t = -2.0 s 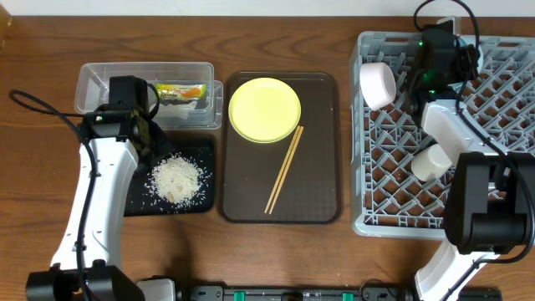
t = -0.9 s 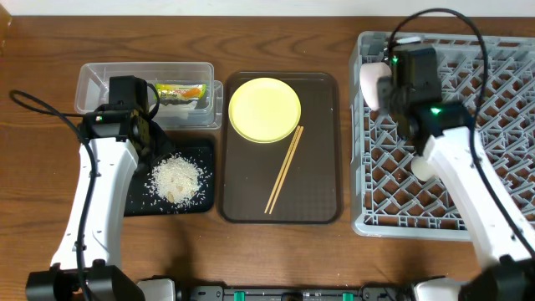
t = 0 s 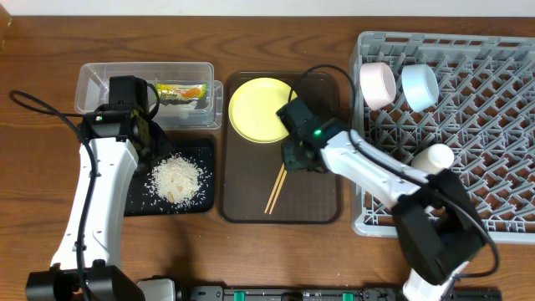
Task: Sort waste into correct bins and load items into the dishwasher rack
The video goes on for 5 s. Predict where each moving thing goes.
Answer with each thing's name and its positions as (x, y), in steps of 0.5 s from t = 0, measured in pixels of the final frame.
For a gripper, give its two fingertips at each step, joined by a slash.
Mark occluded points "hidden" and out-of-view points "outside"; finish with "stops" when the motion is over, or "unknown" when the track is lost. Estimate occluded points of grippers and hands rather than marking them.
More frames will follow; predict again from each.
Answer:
wooden chopstick: (286, 170) (292, 172) (299, 174) (320, 161) (372, 144) (394, 160) (386, 164) stops
wooden chopstick: (282, 170) (281, 170) (281, 170) (281, 170) (281, 170) (281, 170) (281, 170) (282, 170) (283, 171) (297, 174) (347, 155)
robot's right gripper: (288, 158)/(306, 156) (288, 165)/(304, 164) (301, 168)/(301, 168) (314, 157)/(314, 157) (381, 135)/(381, 135) (397, 142)/(399, 142) (382, 115)/(396, 116) (308, 137)/(323, 133) (279, 167)/(294, 163) (298, 171)/(298, 171) (331, 133)/(331, 133)

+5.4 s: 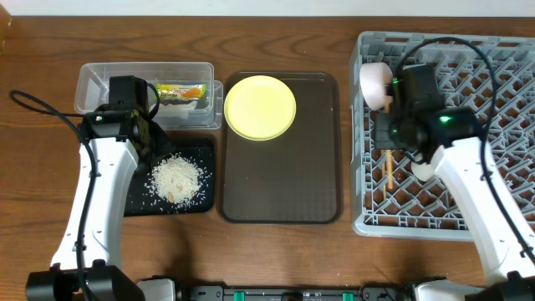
wooden chopstick: (388, 140) (394, 150) (396, 157) stops
yellow plate: (260, 108) (260, 108) (260, 108) (260, 108) (268, 107) (309, 104) (349, 100) (367, 115) (386, 130) (380, 148) (383, 175)
robot's right gripper: (389, 133)/(389, 133) (394, 143)/(399, 143) (374, 103)/(387, 103) (302, 106)/(318, 102) (284, 124)/(297, 123) (309, 120)/(309, 120) (394, 92)/(394, 92) (444, 117)/(444, 117) (433, 118)/(433, 118) (384, 111)/(401, 108) (394, 92)/(421, 94)

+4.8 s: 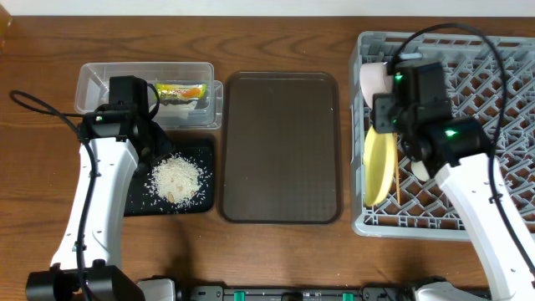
yellow plate: (380, 165) (387, 191) (387, 191) (387, 191) (388, 192) (387, 184) (386, 176) (386, 180) (386, 181) (387, 152) (386, 141)
robot's right gripper: (380, 101)/(406, 99) (398, 97)/(424, 99) (394, 114)/(416, 116) (394, 166)/(413, 169) (402, 167)/(407, 167) (401, 143)/(410, 144) (398, 125)/(415, 127) (397, 174)/(416, 177) (392, 176)/(401, 177) (402, 146)/(407, 147) (390, 130)/(410, 132)

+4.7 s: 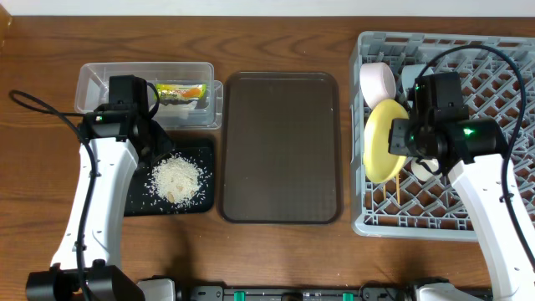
robot's left gripper: (137, 165)/(160, 147) (137, 165)/(160, 147) (144, 154)/(171, 137) (164, 170)/(198, 160) (143, 183)/(184, 174) (139, 187)/(181, 177) stops
robot's right gripper: (396, 136)/(409, 137) (389, 130)/(410, 132) (394, 99)/(428, 104) (392, 122)/(437, 129) (412, 162)/(461, 171) (414, 174)/(464, 184) (412, 200)/(461, 210) (415, 182)/(464, 191) (409, 164)/(459, 168) (389, 172)/(436, 169) (387, 173)/(434, 169)

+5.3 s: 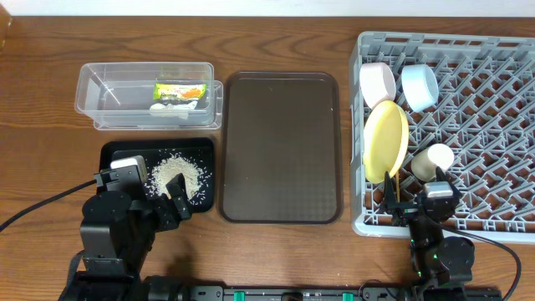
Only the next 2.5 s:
robot's left gripper: (139, 187)/(182, 177) (137, 193)/(180, 183) (149, 180)/(187, 173) (150, 172)/(190, 169) stops

